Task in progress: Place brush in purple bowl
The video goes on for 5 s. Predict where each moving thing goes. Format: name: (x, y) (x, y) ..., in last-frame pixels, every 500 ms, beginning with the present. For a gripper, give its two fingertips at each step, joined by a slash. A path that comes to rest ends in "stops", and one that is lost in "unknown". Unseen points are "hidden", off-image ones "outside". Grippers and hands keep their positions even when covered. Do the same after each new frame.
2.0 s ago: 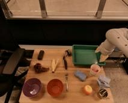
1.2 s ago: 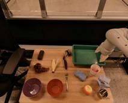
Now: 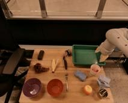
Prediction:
robot's right gripper: (101, 62)/(96, 53) (98, 60)/(91, 51) (88, 58)/(80, 50) (88, 58)/(80, 50) (81, 56)/(73, 50) (74, 56)/(66, 50) (69, 58)/(61, 52) (67, 61)/(60, 56) (67, 60)/(60, 55) (67, 60)/(59, 56) (68, 62)/(61, 58)

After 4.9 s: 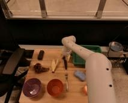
black-handled dish brush: (66, 59) (66, 59) (65, 59) (63, 57) (56, 59) (52, 62) (51, 64) (45, 67) (40, 73) (38, 78) (37, 83)
robot's right gripper: (68, 62)/(60, 57) (66, 62)/(62, 59) (64, 61)/(64, 60) (61, 57)/(60, 56) (54, 55)/(54, 55) (49, 63)/(48, 62) (49, 63)/(48, 63) (44, 65)/(43, 65) (37, 73)/(36, 74) (36, 81)/(35, 82) (35, 82)/(34, 83)

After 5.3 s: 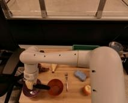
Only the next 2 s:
black-handled dish brush: (36, 85) (39, 87) (43, 88) (43, 88) (42, 87)
robot's right gripper: (33, 88)/(32, 89) (33, 93)/(33, 94) (41, 92)/(39, 96) (44, 87)/(38, 98) (43, 84)/(36, 97)

